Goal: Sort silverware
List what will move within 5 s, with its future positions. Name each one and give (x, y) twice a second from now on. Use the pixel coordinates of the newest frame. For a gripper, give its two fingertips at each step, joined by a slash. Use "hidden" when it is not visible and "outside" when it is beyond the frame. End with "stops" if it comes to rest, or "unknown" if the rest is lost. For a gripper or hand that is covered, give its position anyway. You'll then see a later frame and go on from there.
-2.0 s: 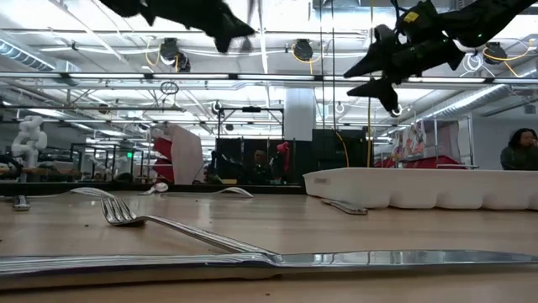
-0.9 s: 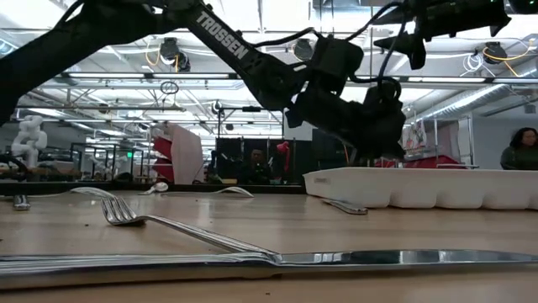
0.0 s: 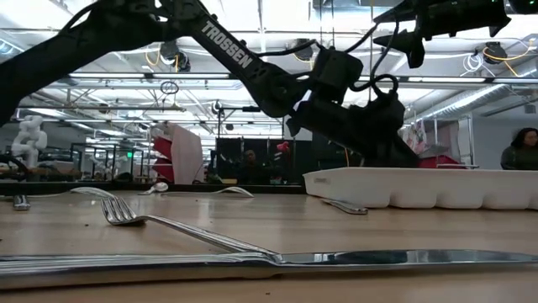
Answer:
silver fork: hidden (423, 162) (430, 155) (434, 151) (435, 150) (435, 144) (430, 140) (415, 140) stops
robot's left gripper: (419, 158)/(419, 163) (414, 167)/(413, 172) (420, 150)/(419, 154) (420, 146)/(420, 149) (421, 146)/(421, 147) (430, 131)/(430, 131) (425, 118)/(425, 118) (400, 135)/(400, 136) (398, 130)/(398, 131) stops
robot's right gripper: (371, 22)/(370, 40) (371, 24)/(371, 43) (398, 109)/(408, 121) (387, 125)/(391, 139) (383, 127)/(383, 141) (375, 122)/(372, 139) (384, 141)/(387, 153) (399, 128)/(402, 143) (400, 133)/(403, 148) (397, 130)/(398, 144) (400, 142)/(400, 143)

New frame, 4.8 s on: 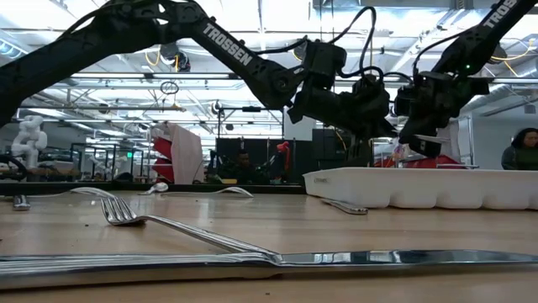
silver fork: (415, 137) (415, 140) (411, 148) (399, 150) (414, 153) hidden hidden hidden hidden hidden hidden
robot's left gripper: (397, 130)/(397, 131) (398, 130)/(398, 133) (391, 113)/(392, 117) (354, 66)/(356, 69) (342, 49)/(345, 51) (343, 49)/(346, 52) (343, 50)/(346, 52) (344, 52)/(346, 54) (344, 52)/(346, 54) (313, 100)/(315, 101) (202, 97)/(201, 95)
robot's right gripper: (398, 140)/(398, 142) (404, 152)/(404, 152) (397, 153)/(397, 153) (393, 155)/(393, 155) (407, 153)/(407, 153) (407, 163)/(407, 163) (413, 189)/(413, 189) (401, 176)/(413, 189) (428, 171)/(442, 181) (419, 137)/(430, 143) (423, 139)/(433, 145)

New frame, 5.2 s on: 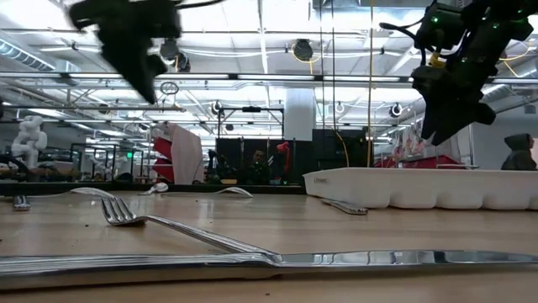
silver table knife: (21, 203) (21, 203) (21, 203) (21, 203) (21, 203) (27, 203) (53, 204) (52, 205) (52, 205) (62, 205) (92, 205)
robot's left gripper: (155, 105)/(153, 103) (121, 132)/(116, 131) (86, 153)/(88, 152) (23, 144)/(23, 144) (13, 146)/(13, 146) (23, 191)/(23, 191) (66, 183)/(65, 185) (77, 182)/(51, 185) (75, 183)/(29, 185) (64, 219)/(15, 222) (67, 217)/(61, 218)
robot's right gripper: (423, 140)/(432, 145) (402, 129)/(413, 137) (394, 123)/(404, 132) (359, 129)/(359, 129) (291, 94)/(291, 94) (288, 83)/(288, 83) (294, 89)/(294, 89) (294, 90)/(294, 90) (296, 92)/(296, 92) (309, 107)/(309, 107) (311, 107)/(311, 107)

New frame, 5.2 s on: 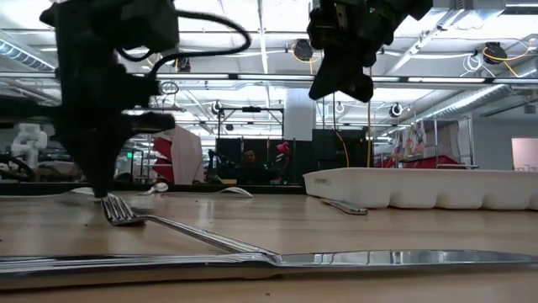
silver table knife: (108, 205) (141, 205) (173, 206) (184, 206) (179, 205) (175, 205) (184, 205) (193, 206) (203, 206) (219, 205) (234, 203)
robot's left gripper: (98, 199)/(98, 199) (135, 159)/(135, 160) (166, 21)/(166, 21) outside outside outside outside outside outside outside outside
robot's right gripper: (311, 98)/(311, 98) (318, 66)/(318, 68) (253, 136)/(259, 145) (164, 165)/(178, 170) (189, 244)/(199, 241) (201, 208)/(201, 208) (225, 136)/(225, 136) (220, 188)/(231, 191) (226, 218)/(233, 216) (280, 242)/(280, 242) (286, 201)/(286, 201)

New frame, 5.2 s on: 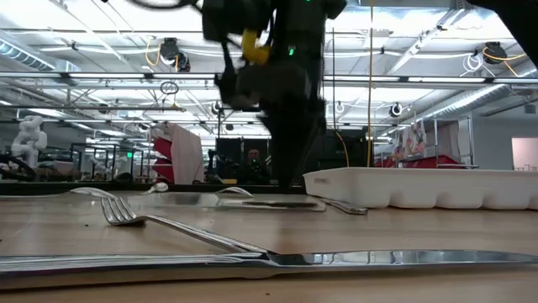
silver table knife: (240, 203) (230, 205) (230, 205) (229, 205) (230, 204) (240, 197) (274, 164) (332, 129) (411, 152) (437, 167) hidden
robot's left gripper: outside outside outside outside outside (142, 4)/(142, 4) (139, 12)/(139, 12) (141, 12)/(141, 12) (145, 7)/(145, 7) (152, 8)/(152, 8) (155, 31)/(155, 31)
robot's right gripper: (291, 188)/(291, 188) (275, 166)/(275, 167) (237, 179)/(242, 182) (256, 240)/(258, 237) (260, 244)/(260, 244) (242, 199)/(242, 199) (264, 155)/(264, 155) (337, 126)/(337, 126) (417, 149)/(417, 149) (450, 173)/(450, 173) (444, 177)/(458, 174)

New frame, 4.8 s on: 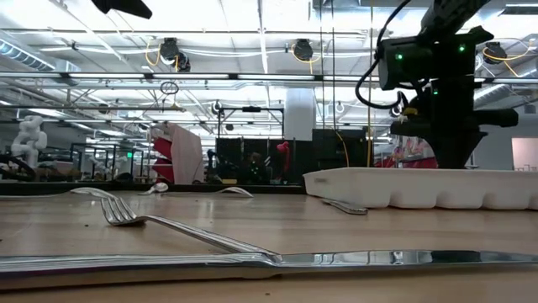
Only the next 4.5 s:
silver spoon: (209, 193) (209, 193) (209, 193) (209, 193) (209, 193) (211, 188) (223, 158) (244, 72) (247, 24) (246, 20)
robot's left gripper: (153, 16)/(153, 16) (174, 57)/(175, 57) (212, 144)/(212, 144) (232, 171)/(232, 171) (223, 185)/(222, 186) (215, 209)/(215, 209) (227, 161)/(227, 161) (257, 71)/(257, 70) (261, 18)/(261, 17) (262, 12)/(262, 11)
robot's right gripper: (450, 176)/(455, 175) (440, 178)/(460, 174) (434, 178)/(452, 174) (425, 177)/(441, 174) (425, 177)/(440, 174) (426, 178)/(440, 174) (396, 170)/(409, 170) (337, 91)/(341, 95) (309, 11)/(308, 17) outside/(289, 3)

